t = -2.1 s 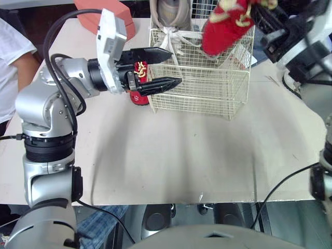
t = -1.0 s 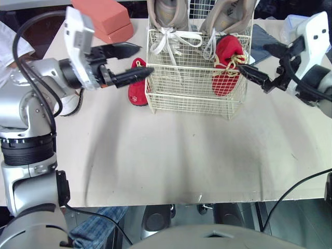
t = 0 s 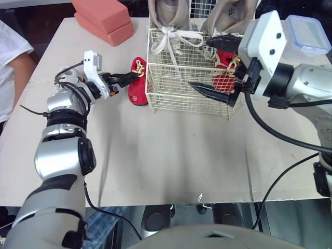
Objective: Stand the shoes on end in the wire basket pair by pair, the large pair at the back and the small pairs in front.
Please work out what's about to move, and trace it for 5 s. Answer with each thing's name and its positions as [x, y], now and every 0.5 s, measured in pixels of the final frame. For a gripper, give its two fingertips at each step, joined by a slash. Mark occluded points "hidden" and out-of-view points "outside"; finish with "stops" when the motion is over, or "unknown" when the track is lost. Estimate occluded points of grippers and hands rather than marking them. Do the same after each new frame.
red shoe with yellow laces: [139, 81] [132, 77] [145, 37] [162, 16] [177, 22] [188, 34] [185, 47] [182, 56] [181, 51] [171, 29] [169, 22]
left gripper: [139, 74]/[130, 75] [129, 77]/[125, 76] [134, 29]/[128, 29] [151, 0]/[143, 0] [168, 17]/[159, 7] [156, 29]/[150, 9] [160, 45]/[157, 22] [168, 55]/[162, 39] [168, 44]/[162, 36] [157, 12]/[151, 5] [157, 7]/[150, 1]
right gripper: [188, 83]/[205, 42] [189, 81]/[207, 40] [177, 32]/[199, 15] [175, 1]/[192, 0] [188, 7]/[199, 2] [198, 32]/[208, 22] [195, 50]/[207, 37] [191, 60]/[204, 47] [189, 74]/[204, 50] [225, 77]/[242, 49] [252, 73]/[273, 42]

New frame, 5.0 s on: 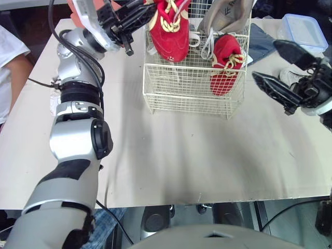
red shoe with yellow laces: [169, 22] [167, 30] [169, 50] [170, 53] [168, 52] [172, 52] [178, 58] [189, 64] [189, 64] [186, 64] [184, 64]
left gripper: [157, 7]/[150, 1] [158, 26]/[151, 19] [163, 53]/[156, 42] [169, 69]/[159, 46] [167, 67]/[156, 42] [174, 44]/[163, 16] [188, 53]/[180, 25] [188, 49]/[180, 20] [184, 90]/[181, 61] [187, 91]/[181, 62] [190, 92]/[181, 63]
right gripper: [252, 73]/[273, 42] [258, 90]/[278, 61] [257, 89]/[277, 60] [257, 88]/[277, 59] [256, 87]/[275, 59] [255, 86]/[274, 58] [254, 88]/[273, 59] [270, 80]/[294, 56] [313, 86]/[331, 65] [311, 90]/[328, 74] [308, 94]/[325, 84]

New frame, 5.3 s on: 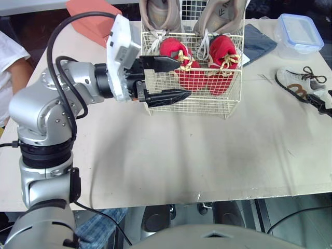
white shoe with brown laces: [302, 86] [309, 60] [316, 34] [304, 18] [238, 61] [186, 95] [188, 78] [193, 47] [201, 56] [206, 63] [219, 68]
left gripper: [192, 93]/[182, 64] [190, 93]/[181, 66] [189, 94]/[180, 67] [184, 93]/[178, 67] [179, 97]/[178, 72] [177, 101]/[176, 78] [181, 92]/[175, 77] [186, 60]/[176, 52] [195, 70]/[184, 63] [200, 80]/[192, 63] [192, 89]/[186, 67]
right gripper: [306, 96]/[323, 89] outside outside outside outside [216, 82]/[218, 87] [220, 81]/[226, 76] [225, 86]/[241, 54] [212, 52]/[224, 44] [219, 56]/[225, 50] [231, 64]/[237, 57]

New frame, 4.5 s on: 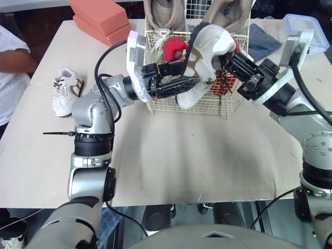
white shoe with brown laces: [206, 63] [219, 68] [232, 74] [229, 80] [225, 79] [225, 79] [225, 79] [225, 79] [225, 79] [223, 79] [220, 79]
white shoe with brown laces: [67, 92] hidden hidden hidden [67, 92] [66, 93] [64, 93] [64, 93] [75, 86] [123, 50] [159, 35]
left gripper: [200, 80]/[192, 63] [192, 89]/[186, 67] [185, 99]/[179, 71] [172, 92]/[165, 67] [153, 81]/[143, 59] [123, 86]/[110, 71] [93, 91]/[78, 83] [69, 95]/[53, 94] [76, 90]/[65, 90] [122, 55]/[109, 53] [158, 45]/[142, 39]
right gripper: [219, 56]/[225, 50] [231, 64]/[237, 57] [243, 72]/[249, 63] [239, 92]/[252, 80] [237, 104]/[260, 82] [221, 104]/[242, 77] [206, 104]/[223, 72] [193, 104]/[208, 68] [192, 101]/[208, 67] [186, 80]/[204, 54] [183, 65]/[201, 48]

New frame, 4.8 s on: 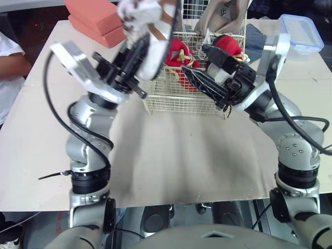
white shoe with brown laces: [222, 79] [217, 79] [214, 78] stops
white shoe with brown laces: [151, 29] [170, 45] [187, 60] [190, 73] [187, 80] [185, 83] [182, 82] [179, 91] [181, 95] [172, 74] [155, 38]
left gripper: [149, 34]/[136, 31] [171, 61]/[152, 50] [172, 77]/[157, 56] [158, 95]/[158, 71] [163, 110]/[162, 85] [164, 102]/[164, 89] [156, 95]/[160, 78] [157, 90]/[166, 68] [167, 86]/[171, 69] [163, 64]/[159, 54] [144, 30]/[138, 22]
right gripper: [182, 67]/[202, 47] [184, 61]/[200, 50] [192, 65]/[205, 57] [197, 80]/[211, 69] [194, 89]/[208, 76] [192, 92]/[206, 79] [191, 94]/[206, 79] [189, 101]/[203, 86] [189, 105]/[203, 90] [204, 104]/[218, 83] [228, 102]/[242, 70]

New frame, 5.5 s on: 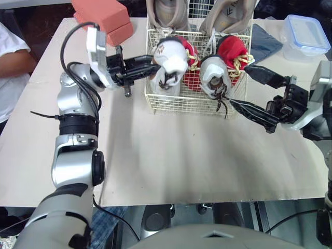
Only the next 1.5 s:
white shoe with brown laces: [169, 68] [171, 79] [169, 76] [169, 76]
left gripper: [161, 67]/[155, 58] [164, 96]/[159, 74] [155, 80]/[146, 51] [135, 109]/[121, 95]
right gripper: [228, 101]/[244, 68] [229, 102]/[245, 70] [235, 103]/[250, 73] [251, 122]/[266, 99]

